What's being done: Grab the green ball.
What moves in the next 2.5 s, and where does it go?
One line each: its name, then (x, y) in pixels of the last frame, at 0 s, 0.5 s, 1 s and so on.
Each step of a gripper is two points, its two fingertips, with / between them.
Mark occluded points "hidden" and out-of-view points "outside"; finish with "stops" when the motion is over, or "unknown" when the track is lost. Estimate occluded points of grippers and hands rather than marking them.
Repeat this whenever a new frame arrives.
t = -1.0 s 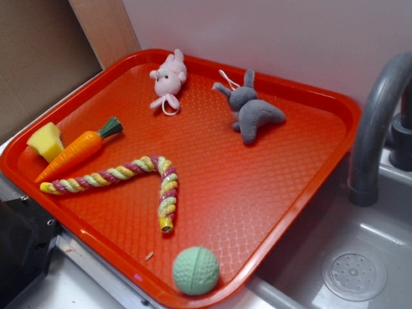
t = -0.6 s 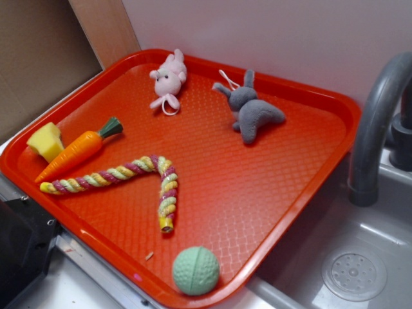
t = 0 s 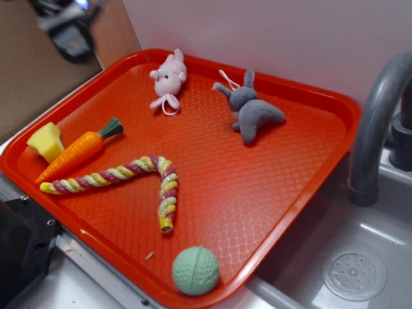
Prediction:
green ball: (196, 270) (196, 270) (196, 270) (197, 268) (187, 252) (187, 208)
black robot gripper: (80, 57)/(97, 3) (117, 157)/(146, 102) (154, 257)/(196, 202) (180, 296)/(215, 249) (176, 280)/(202, 235) (183, 243)/(198, 192)

